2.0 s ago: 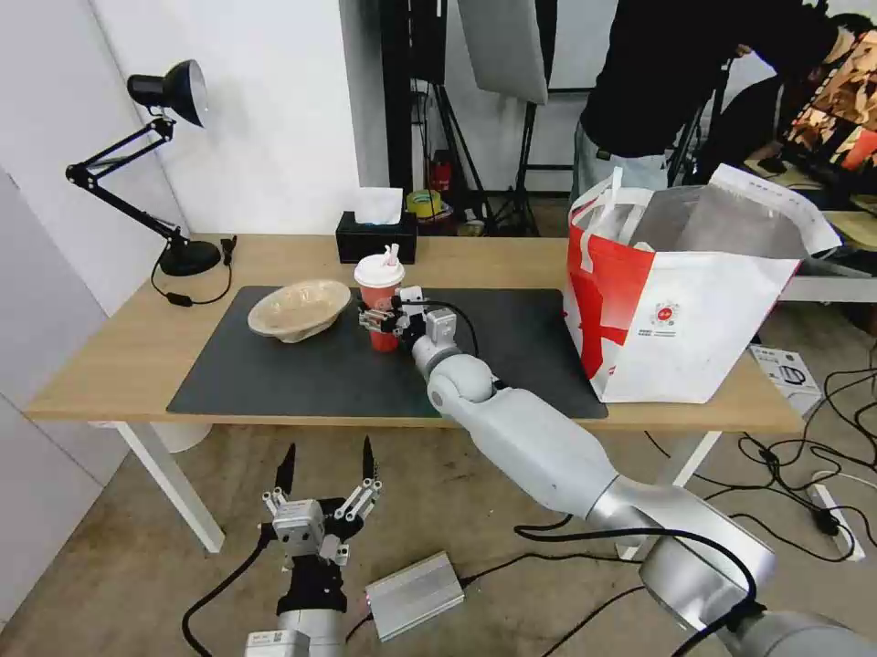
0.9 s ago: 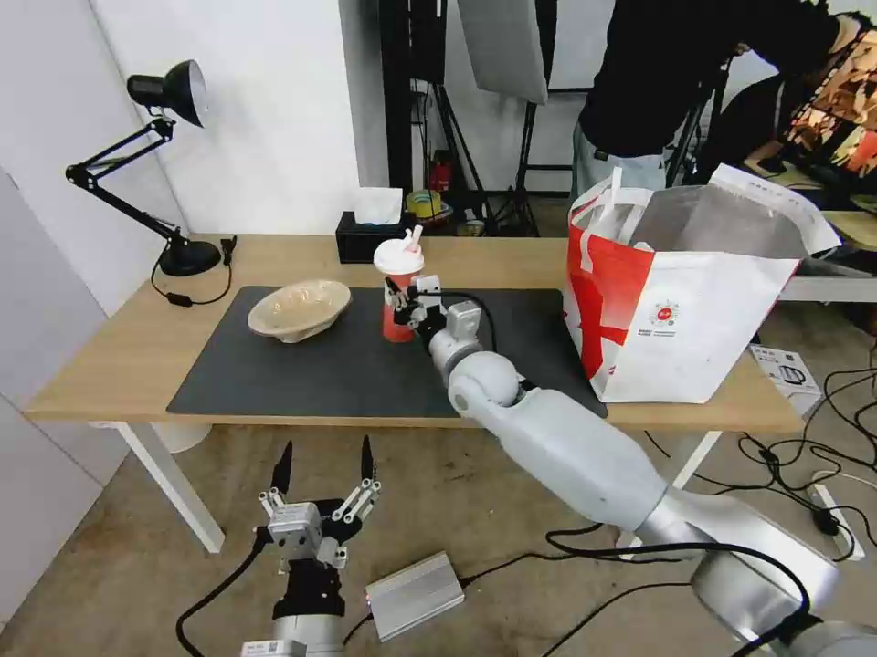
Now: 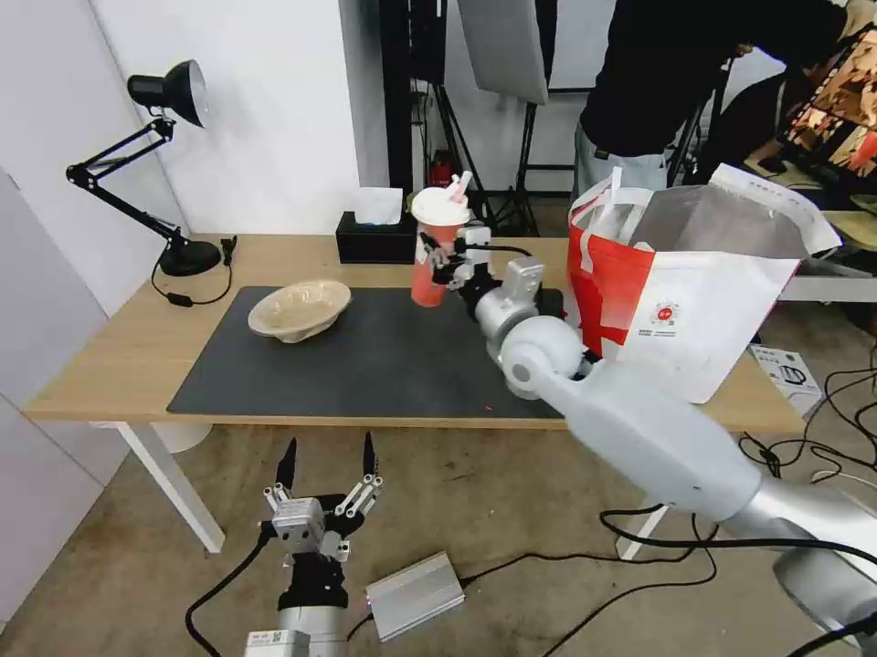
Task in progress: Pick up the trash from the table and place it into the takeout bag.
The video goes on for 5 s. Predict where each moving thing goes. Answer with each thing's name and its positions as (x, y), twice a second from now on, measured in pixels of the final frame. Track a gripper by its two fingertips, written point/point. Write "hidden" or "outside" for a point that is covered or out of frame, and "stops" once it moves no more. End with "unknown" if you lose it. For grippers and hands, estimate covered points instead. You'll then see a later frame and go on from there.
red cup with white lid: (436, 244) (492, 209) (552, 166) (599, 137) (641, 117) (682, 97) (678, 123) (667, 180) (674, 209) (682, 228) (676, 240)
robot's left gripper: (291, 446)/(368, 437) (305, 440)/(380, 432) (309, 439)/(385, 432) (311, 440)/(388, 432) stops
robot's right gripper: (420, 238)/(416, 239) (482, 200)/(477, 200) (538, 159)/(532, 159) (598, 114)/(592, 114) (655, 74)/(649, 74) (676, 78)/(671, 77) (664, 114)/(659, 114) (655, 172)/(650, 173) (671, 215)/(666, 216) (680, 224)/(675, 226) (671, 227)/(666, 228)

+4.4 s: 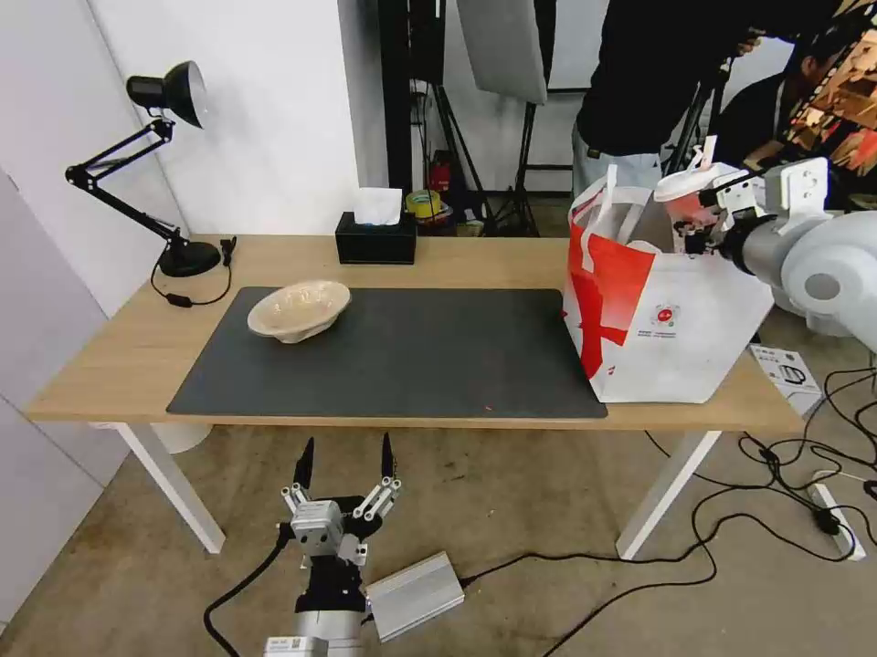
red cup with white lid: (684, 226) (677, 238) (670, 250) (663, 261) (644, 276) (639, 274) (634, 262) (631, 248) (638, 249) (644, 256) (650, 266)
robot's right gripper: (683, 223)/(678, 225) (672, 225)/(666, 226) (678, 238)/(667, 241) (696, 237)/(649, 250) (714, 230)/(647, 249) (705, 224)/(639, 244) (703, 208)/(639, 233) (701, 173)/(644, 215) (703, 165)/(658, 221) (702, 159)/(664, 220) (716, 159)/(656, 197)

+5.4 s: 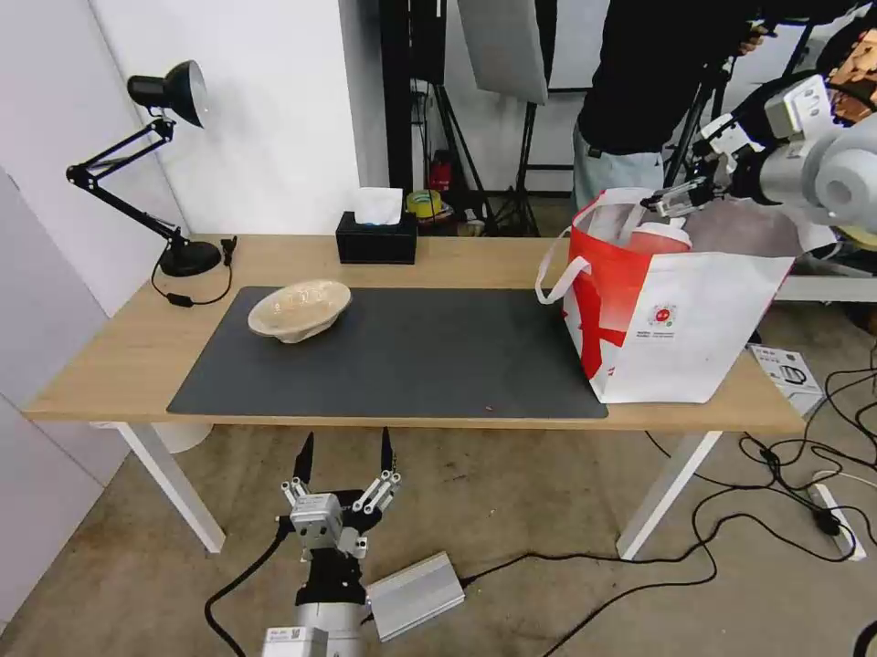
robot's left gripper: (314, 440)/(390, 432) (313, 439)/(390, 431) (312, 436)/(389, 428) (308, 432)/(386, 423) (293, 434)/(373, 424) (293, 432)/(373, 422) (293, 433)/(373, 424) (283, 435)/(364, 425) stops
robot's right gripper: (701, 166)/(644, 202) (714, 150)/(646, 163) (708, 115)/(629, 116) (701, 132)/(620, 125) (644, 224)/(569, 221) (622, 305)/(547, 308) (628, 369)/(552, 371) (634, 418)/(557, 421) (640, 434)/(562, 436) (642, 419)/(563, 420) (641, 418)/(562, 420)

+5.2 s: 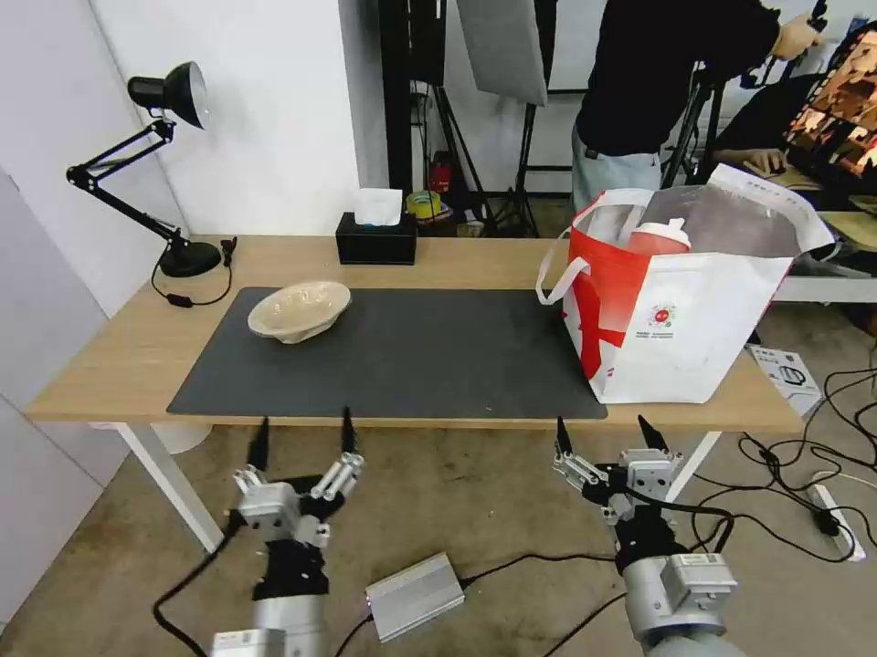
robot's left gripper: (262, 422)/(346, 410) (198, 395)/(265, 365) (216, 361)/(255, 318) (260, 341)/(283, 290) (290, 352)/(312, 303) (287, 347)/(310, 298) (282, 339)/(304, 291) (273, 340)/(294, 293) (273, 339)/(295, 293) (274, 341)/(294, 295) (281, 333)/(299, 293)

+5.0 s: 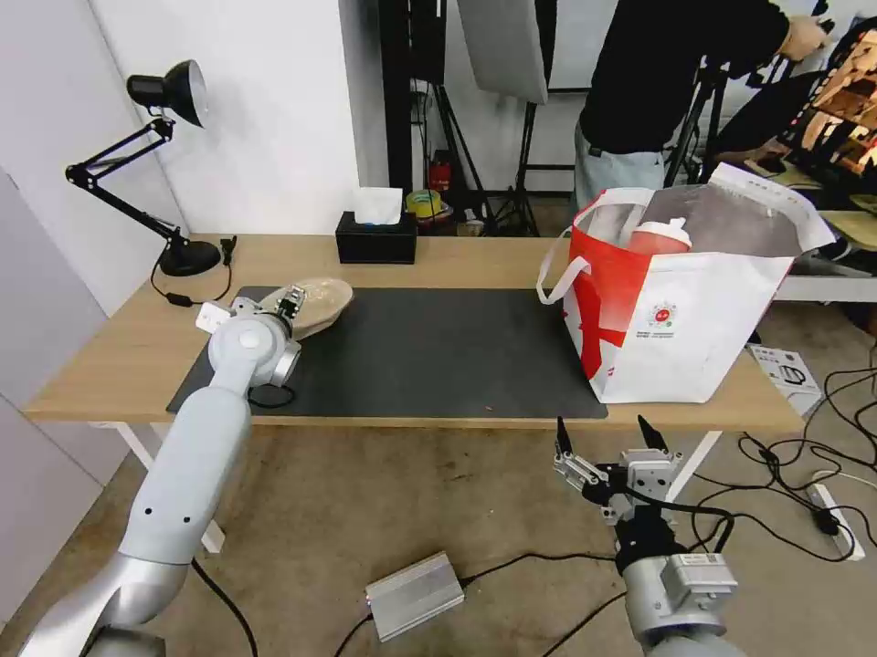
beige paper bowl: (303, 308) (306, 302) (309, 297) (309, 276) (316, 220) (357, 155) (435, 107) (520, 113) (579, 126) (627, 136) (633, 158)
robot's left gripper: (281, 333)/(299, 293) (285, 319)/(293, 302) (287, 311)/(287, 311) (281, 298)/(281, 297) (274, 245)/(274, 245) (315, 182)/(315, 181) (397, 132)/(397, 132) (480, 141)/(480, 141) (534, 147)/(534, 147) (564, 146)/(564, 146) (590, 163)/(590, 163)

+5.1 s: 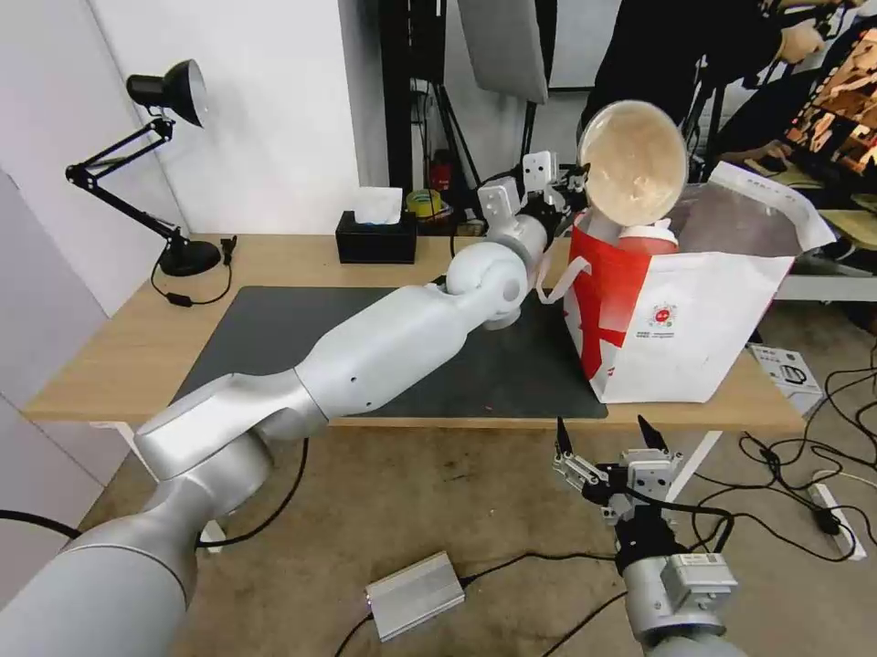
red cup with white lid: (641, 268) (640, 283) (642, 285) hidden (648, 286) stops
beige paper bowl: (632, 163) (618, 179) (637, 188) (656, 202) (660, 209) (636, 214) hidden hidden hidden hidden hidden
robot's left gripper: (587, 166)/(587, 166) (576, 176)/(576, 176) (589, 178)/(590, 178) (621, 190)/(621, 190) (622, 207)/(622, 207) (597, 193)/(626, 213) (581, 177)/(634, 215) (572, 139)/(635, 171) (437, 167)/(504, 186) (303, 259)/(377, 267) (280, 375)/(357, 373)

